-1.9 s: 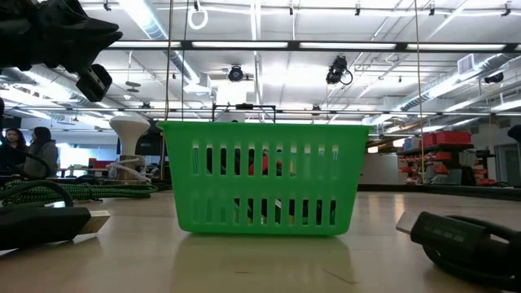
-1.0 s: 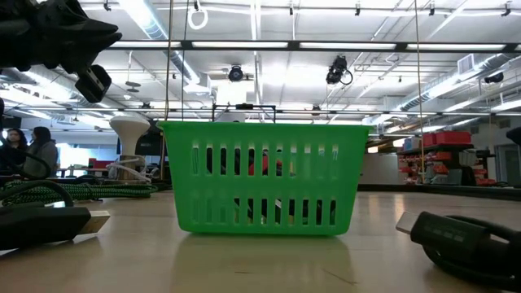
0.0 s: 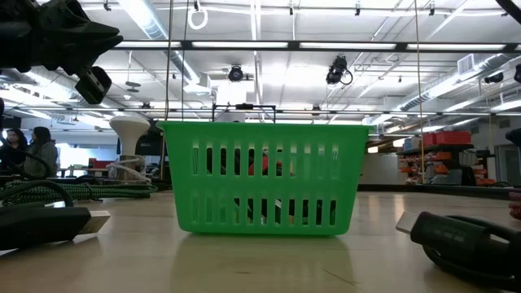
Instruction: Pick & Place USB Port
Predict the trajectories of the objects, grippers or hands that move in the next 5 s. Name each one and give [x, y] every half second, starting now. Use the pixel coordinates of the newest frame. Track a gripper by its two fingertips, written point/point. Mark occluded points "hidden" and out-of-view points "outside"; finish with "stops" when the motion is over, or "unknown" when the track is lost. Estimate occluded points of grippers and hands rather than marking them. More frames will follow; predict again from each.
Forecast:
red braided cable: [517, 206] [433, 141] [330, 113] [284, 112] [262, 127] [265, 133] hidden hidden hidden hidden hidden
robot's left gripper: [121, 39]/[118, 33] [123, 41]/[120, 35] [124, 42]/[121, 37] [127, 39]/[124, 34] [129, 38]/[127, 33] [130, 33]/[127, 28] [131, 34]/[129, 29] [132, 35]/[129, 30] [133, 36]/[131, 32] [156, 47]/[156, 46] [195, 95]/[195, 95]
robot's right gripper: outside [451, 133]/[451, 133] [300, 117]/[300, 117] [273, 88]/[273, 88] [259, 130]/[259, 130] [259, 137]/[259, 137] [262, 149]/[262, 149] [253, 145]/[262, 148] [240, 110]/[246, 114] [227, 72]/[228, 80] outside

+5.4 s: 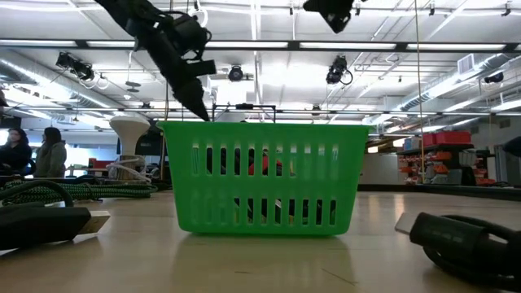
robot's left gripper: [209, 119]/[209, 120] [207, 150]/[207, 151] [222, 160]/[219, 165] [223, 180]/[216, 187] [225, 184]/[221, 188] [221, 182]/[221, 182] [211, 146]/[211, 146] [208, 96]/[208, 96] [207, 107]/[207, 107] [218, 123]/[217, 123] [227, 137]/[227, 137]
robot's right gripper: outside/[305, 8] [319, 7]/[314, 20] outside/[311, 10] outside/[311, 9] outside/[311, 9] outside/[311, 9] outside/[312, 11] [316, 7]/[312, 19] stops

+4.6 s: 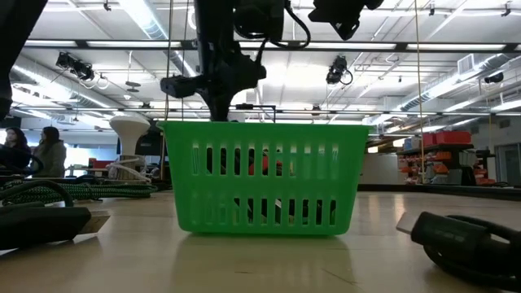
black USB cable: [173, 186] [173, 186] [173, 186] [173, 186] [173, 186] [173, 186] [173, 186] [173, 186] [173, 186] [173, 176] [163, 124]
robot's left gripper: [220, 124]/[220, 124] [229, 139]/[228, 139] [234, 142]/[227, 144] [212, 116]/[202, 120] [182, 116]/[179, 116] [163, 160]/[167, 161] [178, 166]/[185, 165] [175, 180]/[182, 180] [172, 189]/[178, 189] [165, 184]/[165, 184] [156, 117]/[156, 117]

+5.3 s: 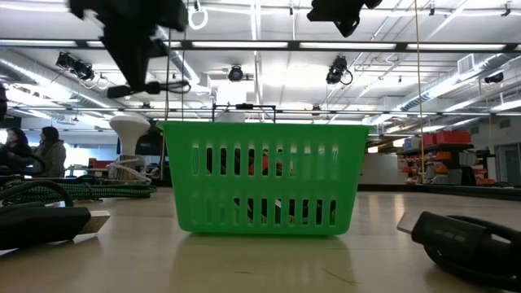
black USB cable: [149, 89] [187, 84] [225, 79] [240, 107] [248, 143] [256, 156] [260, 158] stops
robot's left gripper: [138, 91]/[138, 91] [146, 88]/[145, 88] [204, 76]/[202, 76] [233, 99]/[232, 100] [234, 143]/[232, 143] [245, 139]/[231, 145] [256, 119]/[242, 128] [191, 76]/[185, 80] [107, 100]/[110, 103] [91, 144]/[100, 143] [93, 168]/[104, 166]
robot's right gripper: [314, 7]/[310, 18] outside/[305, 10] [310, 1]/[307, 12] [311, 1]/[307, 13] [311, 1]/[307, 13] [311, 2]/[307, 13] [313, 5]/[309, 16] [314, 6]/[310, 18] [317, 11]/[313, 22] [318, 13]/[315, 24] [323, 15]/[319, 27]

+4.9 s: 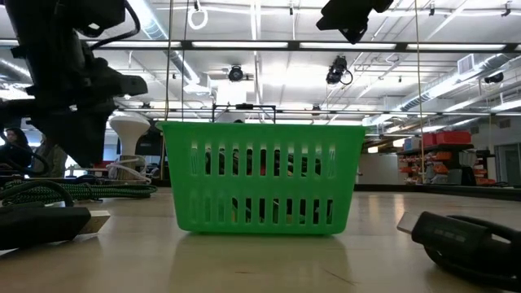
coiled black cable: [81, 181] [81, 181] [81, 181] [81, 181] [80, 179] [79, 178] [79, 178] [79, 179] [79, 181] [77, 181] [121, 133]
robot's left gripper: [87, 166]/[99, 164] [97, 169]/[109, 167] [89, 179]/[101, 178] [84, 189]/[102, 189] [84, 177]/[102, 177] [36, 170]/[28, 172] [75, 167]/[59, 170] [92, 174]/[84, 176] [81, 193]/[72, 195] [70, 194]/[61, 196] [68, 198]/[66, 198]
robot's right gripper: [323, 15]/[319, 27] [327, 13]/[322, 25] [329, 11]/[324, 23] [329, 12]/[324, 24] [331, 13]/[325, 25] [332, 15]/[326, 27] [330, 12]/[325, 24] [324, 5]/[320, 18] stops

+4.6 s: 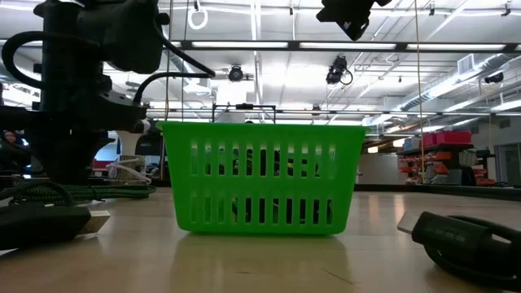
coiled black cable: [77, 181] [132, 121] [187, 61] [242, 2] [259, 33] [264, 82] [253, 110] [253, 115] stops
green braided cable: [80, 192] [86, 192] [92, 193] [98, 193] stops
robot's left gripper: [71, 194]/[62, 196] [80, 189]/[79, 189] [141, 122]/[141, 122] outside [259, 4]/[259, 4] [258, 60]/[258, 60] [250, 92]/[259, 80] [235, 88]/[248, 74] [127, 128]/[134, 125] [87, 153]/[93, 153] [77, 177]/[83, 178]
robot's right gripper: [324, 4]/[320, 18] [323, 3]/[319, 16] [325, 5]/[320, 18] [326, 11]/[322, 23] [333, 21]/[327, 32] [338, 38]/[334, 47] [338, 38]/[333, 47] [337, 37]/[333, 46] [337, 37]/[333, 46] [332, 32]/[328, 41] [333, 32]/[329, 42]

